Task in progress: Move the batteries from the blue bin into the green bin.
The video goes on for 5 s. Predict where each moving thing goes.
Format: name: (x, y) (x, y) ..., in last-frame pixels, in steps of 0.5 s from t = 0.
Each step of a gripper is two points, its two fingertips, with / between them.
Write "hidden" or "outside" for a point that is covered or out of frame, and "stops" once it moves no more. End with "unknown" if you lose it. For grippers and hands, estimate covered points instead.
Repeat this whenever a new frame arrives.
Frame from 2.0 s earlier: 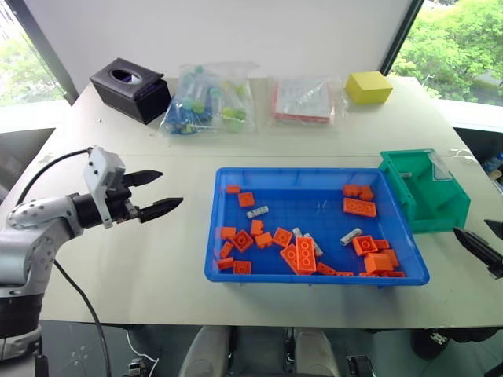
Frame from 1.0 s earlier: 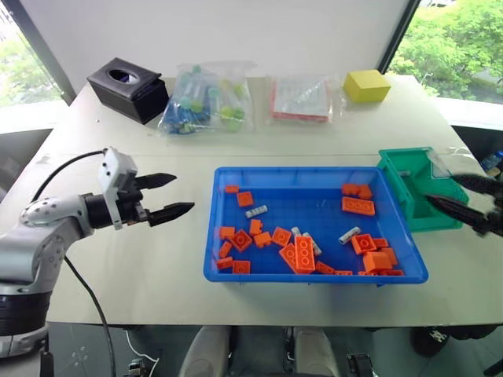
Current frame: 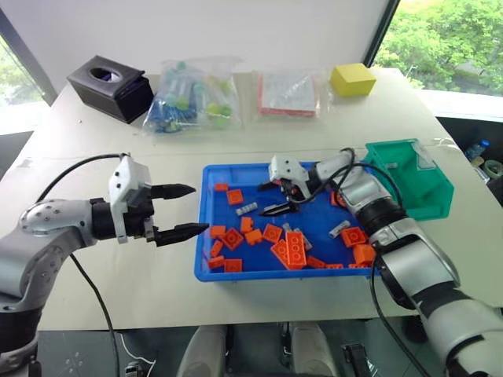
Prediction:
gray battery: (247, 209) (244, 207) (275, 156) (397, 163) (406, 195) hidden (412, 195) (409, 195) (410, 195) (410, 195) hidden
long orange brick: (296, 249) (293, 248) (294, 248) (298, 249) (298, 249) (297, 249) (299, 250) (296, 249) (292, 248) (280, 238) (279, 237)
left gripper: (196, 190)/(210, 225) (196, 189)/(211, 225) (200, 185)/(213, 221) (200, 184)/(213, 217) (203, 178)/(216, 211) (204, 178)/(218, 212) (200, 181)/(213, 215) (201, 181)/(214, 216) (202, 181)/(215, 216) (200, 180)/(213, 214) (202, 176)/(215, 210)
right gripper: (256, 189)/(258, 214) (247, 203)/(247, 210) (277, 156)/(277, 163) (406, 158)/(395, 164) (416, 165)/(385, 176) (311, 196)/(296, 218) (303, 219)/(295, 225) (292, 250)/(286, 254) (278, 247)/(275, 250) (285, 217)/(283, 219) (289, 212)/(286, 215)

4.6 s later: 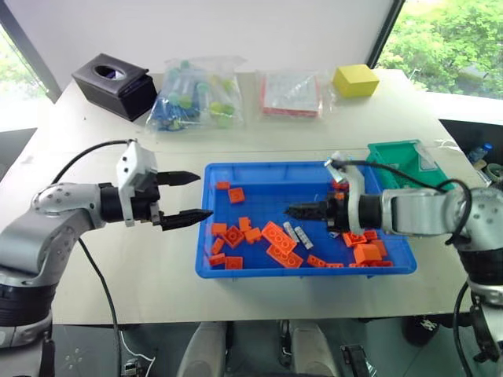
gray battery: (291, 232) (291, 232) (291, 232) (290, 232) (288, 232) (287, 234) (293, 220) (355, 185) (398, 175) hidden hidden
gray battery: (303, 238) (303, 238) (303, 238) (304, 238) (305, 239) (307, 242) (311, 243) (312, 242) (312, 242) (316, 244) (317, 245)
long orange brick: (279, 237) (279, 237) (278, 237) (279, 238) (277, 241) (267, 250) (265, 252) (263, 252) (263, 251) (267, 252) (268, 252)
left gripper: (201, 177)/(214, 211) (202, 175)/(215, 209) (203, 173)/(216, 208) (203, 168)/(217, 203) (203, 166)/(218, 201) (202, 163)/(217, 197) (203, 165)/(216, 201) (208, 177)/(218, 215) (214, 186)/(222, 225) (217, 187)/(224, 227) (219, 188)/(226, 228)
right gripper: (286, 209)/(284, 212) (289, 213)/(287, 216) (293, 217)/(290, 220) (288, 220)/(286, 224) (285, 228)/(282, 233) (281, 235)/(278, 239) (291, 216)/(288, 222) (353, 182)/(349, 187) (398, 169)/(390, 173) (353, 201)/(341, 208) (320, 231)/(309, 237)

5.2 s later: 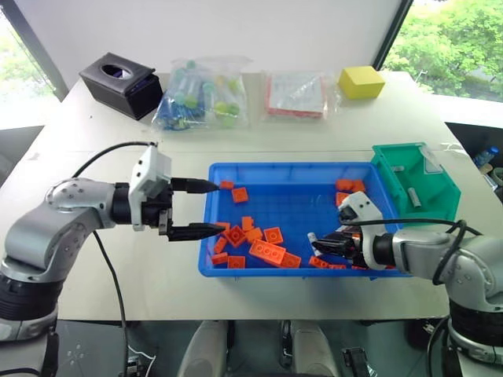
gray battery: (315, 244) (347, 225) (378, 206) (403, 191) hidden hidden hidden hidden hidden (409, 199) (409, 200)
gray battery: (344, 229) (342, 228) (340, 228) (340, 227) (341, 228) (340, 227) (333, 224) (358, 187) (409, 156) (412, 192) (409, 200)
square orange brick: hidden hidden hidden (353, 236) (355, 236) (355, 232) (354, 223) (357, 218) (361, 218) (357, 215) (357, 216)
left gripper: (220, 188)/(226, 228) (223, 187)/(229, 228) (226, 187)/(232, 228) (228, 186)/(234, 227) (229, 184)/(235, 225) (228, 181)/(235, 222) (228, 177)/(235, 218) (228, 175)/(235, 216) (228, 175)/(235, 215) (217, 172)/(225, 208) (196, 167)/(207, 200)
right gripper: (321, 237)/(310, 243) (350, 207)/(334, 219) (379, 177)/(358, 195) (384, 166)/(367, 193) (340, 201)/(345, 238) (332, 205)/(341, 240) (330, 210)/(335, 232) (362, 185)/(360, 192) (417, 145)/(406, 156) (442, 171)/(423, 189) (454, 203)/(440, 218)

